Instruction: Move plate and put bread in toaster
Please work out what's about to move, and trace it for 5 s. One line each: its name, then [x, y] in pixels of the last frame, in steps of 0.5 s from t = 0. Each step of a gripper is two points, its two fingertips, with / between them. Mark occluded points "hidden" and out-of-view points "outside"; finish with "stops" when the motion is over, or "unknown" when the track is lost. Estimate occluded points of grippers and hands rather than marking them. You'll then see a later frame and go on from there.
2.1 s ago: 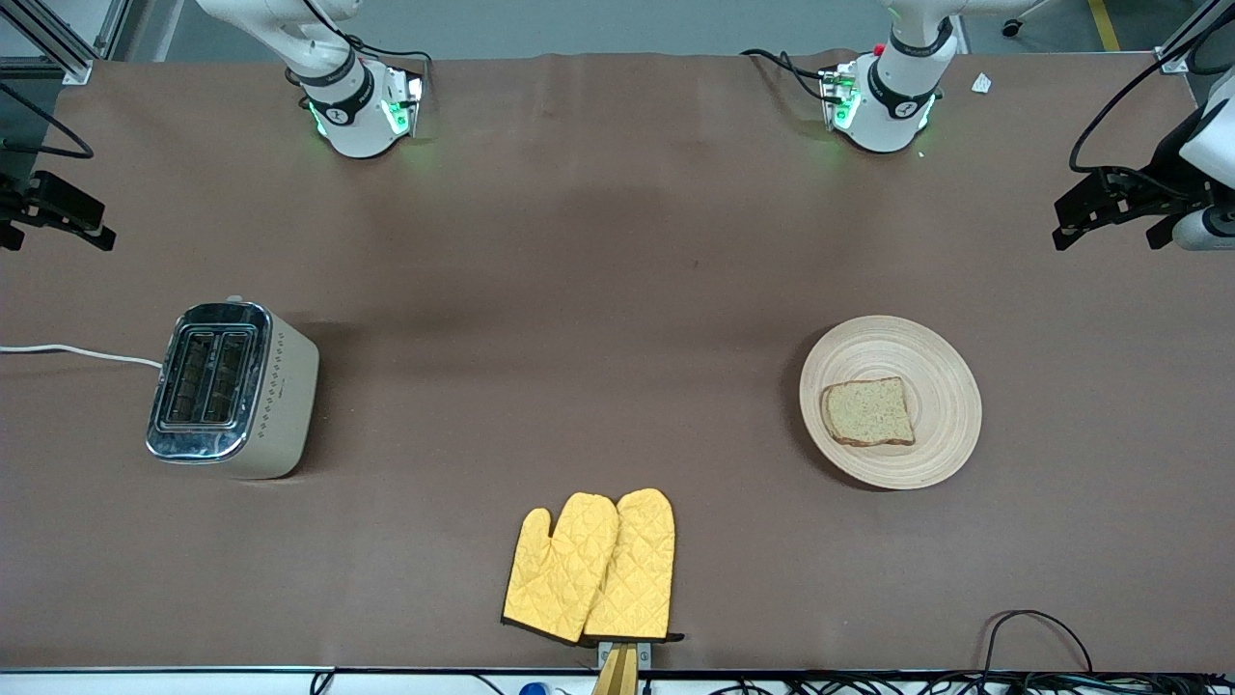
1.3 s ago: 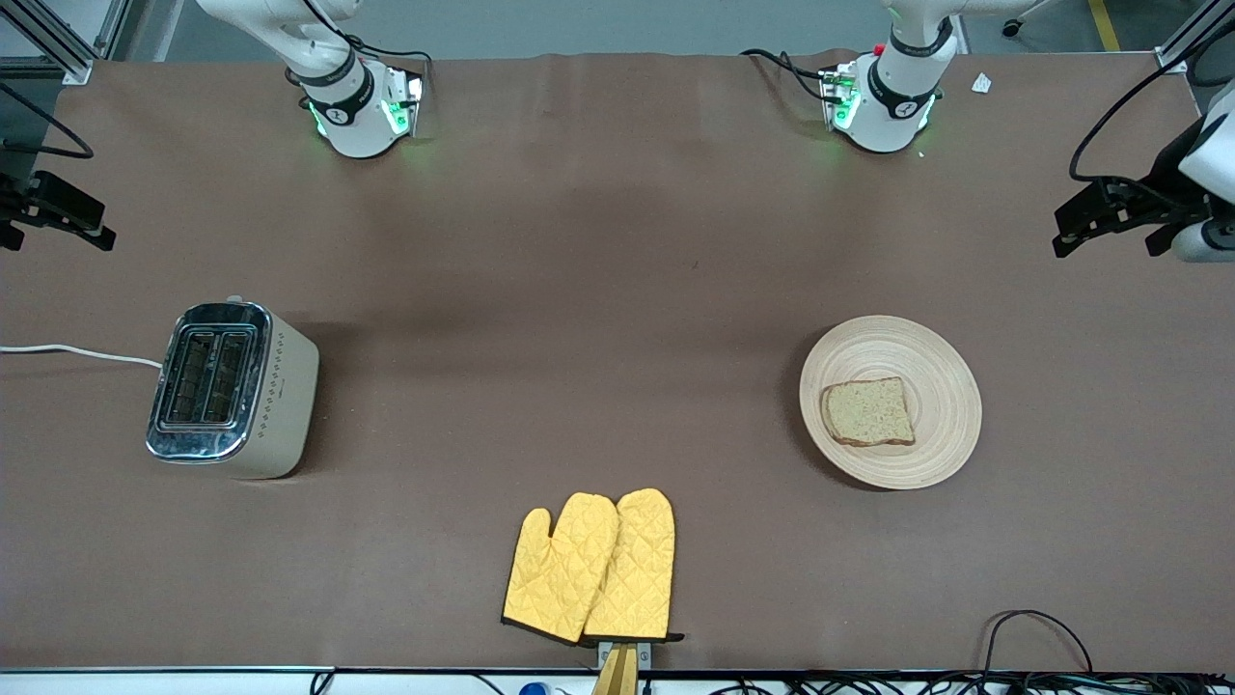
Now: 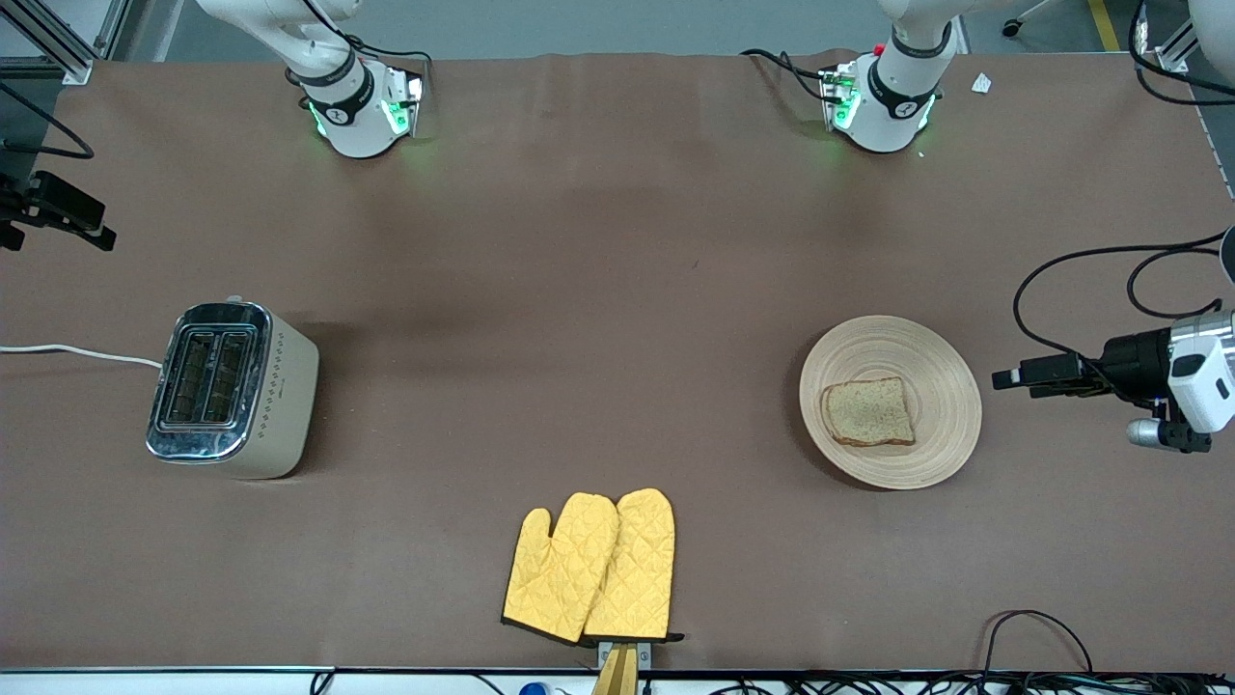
round wooden plate: [890, 402] [890, 402] [890, 402] [890, 402] [889, 402] [886, 409] [857, 411] [771, 403] [659, 396] [558, 398] [538, 396]
slice of bread: [868, 411] [868, 411] [868, 411] [868, 411] [868, 412] [861, 420] [828, 421] [742, 410] [633, 405] [533, 407] [517, 407]
robot's left gripper: [995, 383]/[1029, 391] [982, 398]/[1007, 408] [1011, 407]/[1022, 414] [976, 409]/[982, 414] [967, 409]/[972, 412] [967, 411]/[968, 413] [947, 434]/[948, 436] [861, 428]/[862, 431] [733, 419]/[734, 422] [632, 407]/[635, 409] [610, 397]/[614, 400]

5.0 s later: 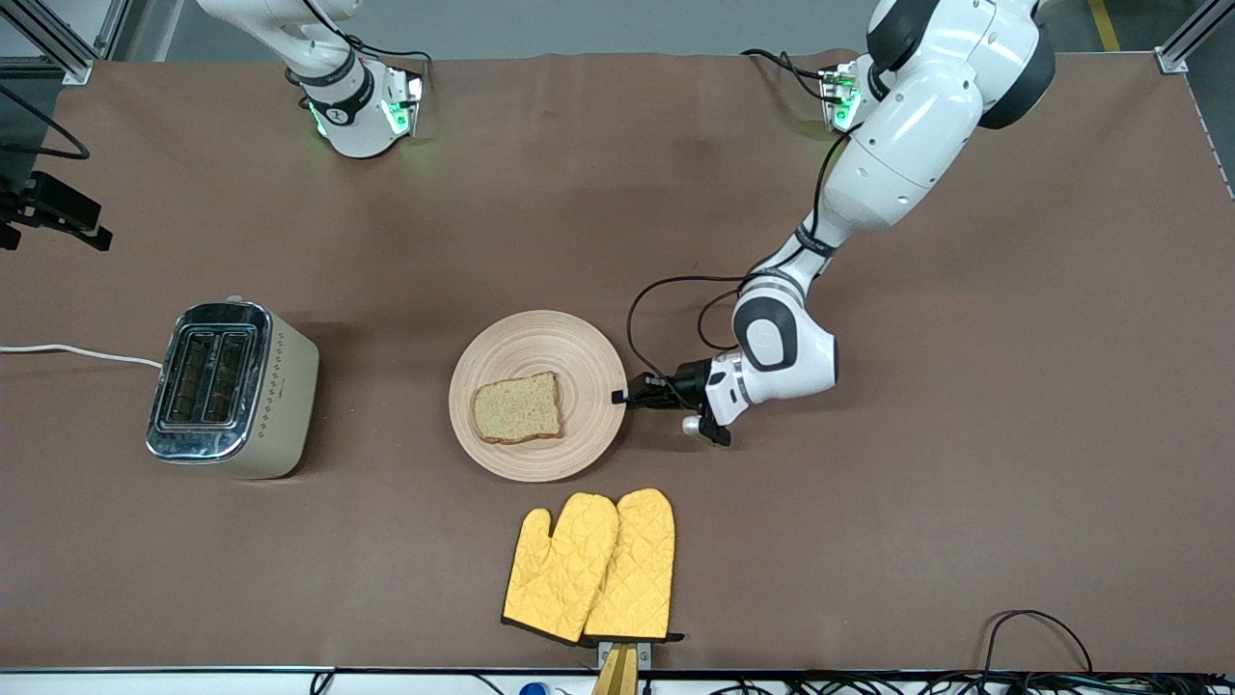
robot's left gripper: [612, 398]/[615, 400] [639, 439]/[660, 444] [728, 489]/[758, 489] [803, 500]/[833, 497] [896, 483]/[941, 479] [945, 410]/[1012, 410] [995, 339]/[1073, 338] [1037, 323]/[1116, 318] [1048, 311]/[1129, 305] [1047, 257]/[1132, 251] [1044, 235]/[1126, 227]
robot's right gripper: [21, 243]/[106, 243] [17, 242]/[102, 244] [81, 266]/[162, 263] [206, 319]/[276, 319] [359, 374]/[419, 381] [419, 407]/[472, 416] [452, 398]/[502, 410] [463, 395]/[503, 405] [471, 399]/[495, 405] [480, 402]/[482, 402] [464, 397]/[465, 398]

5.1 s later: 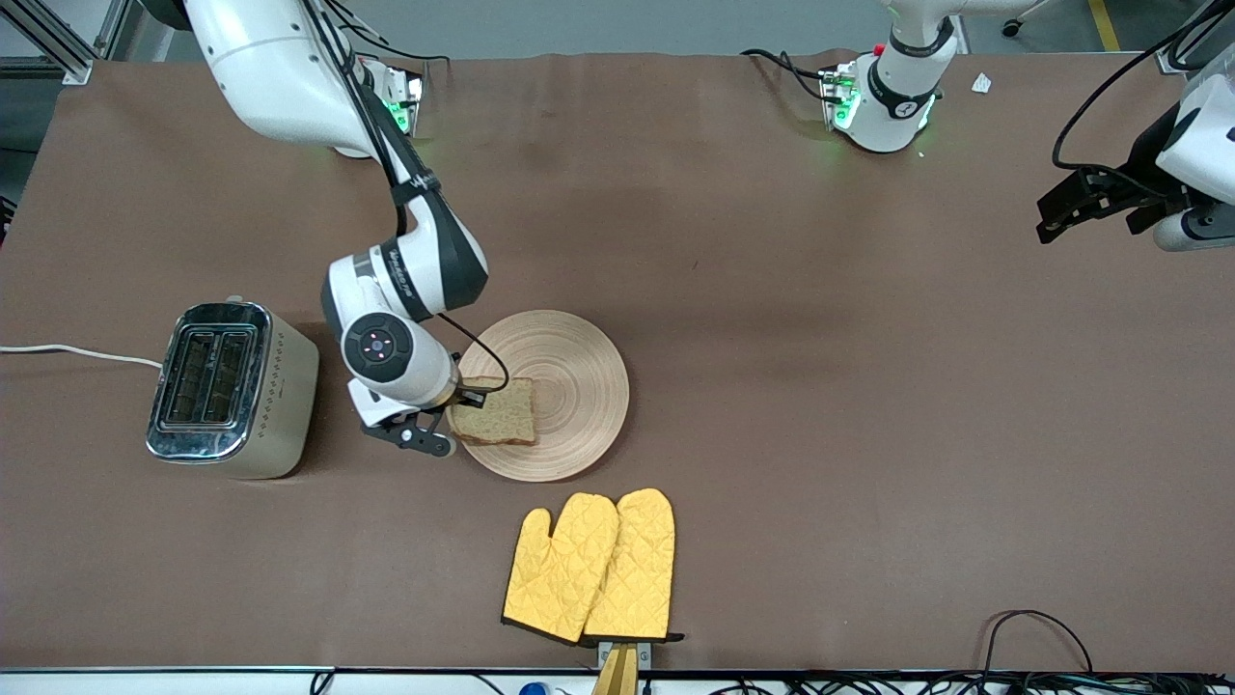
slice of bread: [492, 411] [422, 388] [325, 366] hidden hidden hidden hidden hidden hidden hidden [224, 386]
robot's left gripper: [1044, 236]/[1126, 228] [1033, 236]/[1115, 230] [1013, 232]/[1096, 232] [1023, 231]/[1107, 234] [1032, 232]/[1116, 234] [1032, 232]/[1116, 234] [1034, 234]/[1118, 235] stops
robot's right gripper: [454, 396]/[456, 397] [386, 365]/[388, 365] [284, 340]/[286, 340] [161, 333]/[164, 334] [114, 352]/[117, 352] [134, 359]/[137, 359] [185, 371]/[187, 371] [193, 361]/[220, 369] [143, 334]/[215, 356] [35, 277]/[112, 291] [27, 222]/[105, 233]

